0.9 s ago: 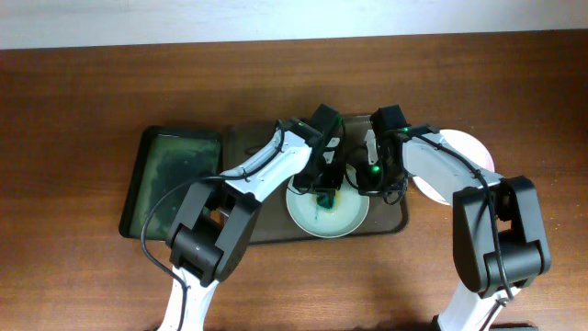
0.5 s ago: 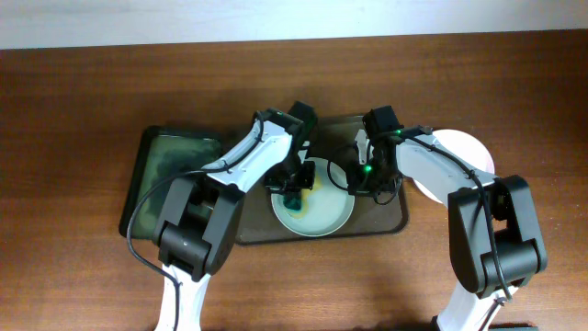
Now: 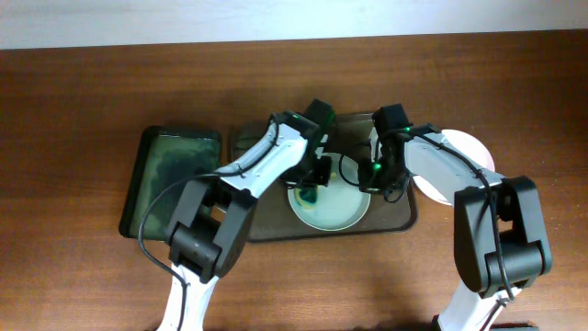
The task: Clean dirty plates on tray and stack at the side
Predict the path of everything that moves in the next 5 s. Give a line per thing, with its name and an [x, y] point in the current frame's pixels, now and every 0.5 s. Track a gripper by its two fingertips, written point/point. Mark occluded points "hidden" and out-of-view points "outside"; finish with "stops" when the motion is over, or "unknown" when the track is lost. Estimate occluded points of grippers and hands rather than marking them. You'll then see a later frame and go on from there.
pale green plate: [329, 191] [322, 188] [318, 185] [325, 183] [346, 167] [334, 151] [339, 154] [356, 152] [424, 144] [451, 165] [451, 165]
green and yellow sponge: [311, 188] [301, 182] [296, 179] [207, 145] [186, 186] stops
robot's left gripper: [316, 190]/[316, 190] [347, 209]/[347, 209] [292, 179]/[292, 179] [191, 139]/[191, 139] [159, 178]/[204, 168] [154, 174]/[200, 164] stops
robot's right gripper: [365, 190]/[365, 190] [368, 189]/[368, 189] [356, 189]/[356, 189] [355, 183]/[356, 183] [393, 167]/[394, 167] [368, 148]/[369, 148] [370, 148]/[370, 148] [371, 150]/[372, 149] [503, 152]/[504, 152] [456, 143]/[472, 151] [427, 172]/[485, 162]

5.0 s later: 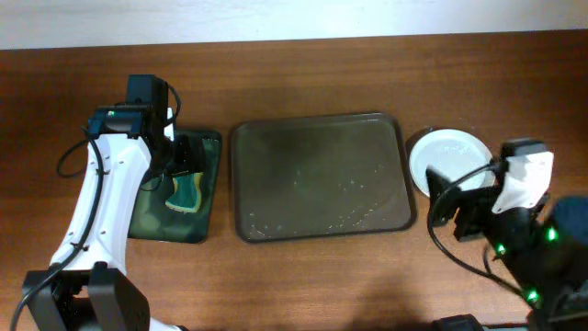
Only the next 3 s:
robot's left gripper: [154, 174]/[200, 164] [154, 174]/[200, 163] [154, 176]/[201, 166] [138, 199]/[190, 193] [147, 213]/[194, 206] stops
robot's right gripper: [427, 172]/[485, 162] [406, 198]/[453, 192] [403, 202]/[449, 197] stops

